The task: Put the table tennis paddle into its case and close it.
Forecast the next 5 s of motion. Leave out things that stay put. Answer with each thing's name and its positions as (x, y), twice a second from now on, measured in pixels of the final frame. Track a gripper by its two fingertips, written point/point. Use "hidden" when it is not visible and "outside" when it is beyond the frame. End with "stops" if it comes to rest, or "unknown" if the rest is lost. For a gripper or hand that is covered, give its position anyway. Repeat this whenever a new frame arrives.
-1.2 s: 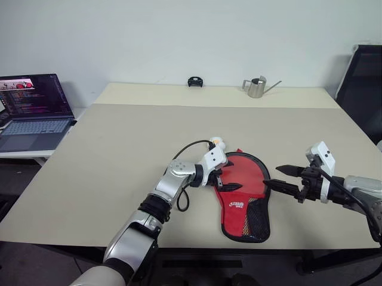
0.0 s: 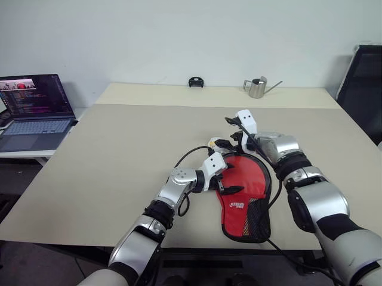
white plush zipper charm: (217, 144) (216, 144) (215, 143) (231, 136) (250, 137) (277, 145) (289, 170) (297, 200) (295, 225) (289, 245) (283, 265)
red and black paddle case: (244, 196) (244, 196) (243, 196) (243, 196) (244, 197) (246, 197) (248, 198) (250, 199) (253, 201) stops
left gripper: (244, 188)/(235, 166) (244, 188)/(234, 166) (243, 188)/(233, 166) (243, 188)/(233, 167) (244, 189)/(234, 167) (246, 189)/(236, 167) (248, 189)/(238, 168) (250, 191)/(240, 169) (252, 193)/(242, 171) stops
right gripper: (214, 142)/(230, 136) (210, 149)/(221, 140) (210, 149)/(217, 143) (227, 143)/(232, 137) (245, 144)/(251, 137) (272, 152)/(277, 145) (287, 173)/(292, 167) (297, 202)/(302, 196) (297, 228)/(301, 221) (291, 249)/(294, 239) (285, 269)/(288, 257)

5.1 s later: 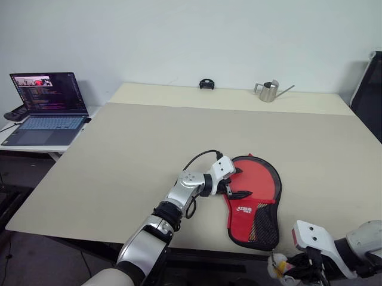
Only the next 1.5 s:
white plush zipper charm: (282, 269) (261, 268) (255, 262) (252, 263)
red and black paddle case: (253, 201) (251, 201) (248, 200) (245, 199)
left gripper: (252, 193)/(243, 171) (250, 194)/(241, 171) (229, 190)/(221, 167) (202, 181)/(194, 159)
right gripper: (284, 274)/(286, 261) (280, 253)/(279, 237) (272, 198)/(274, 187) (267, 175)/(269, 166)

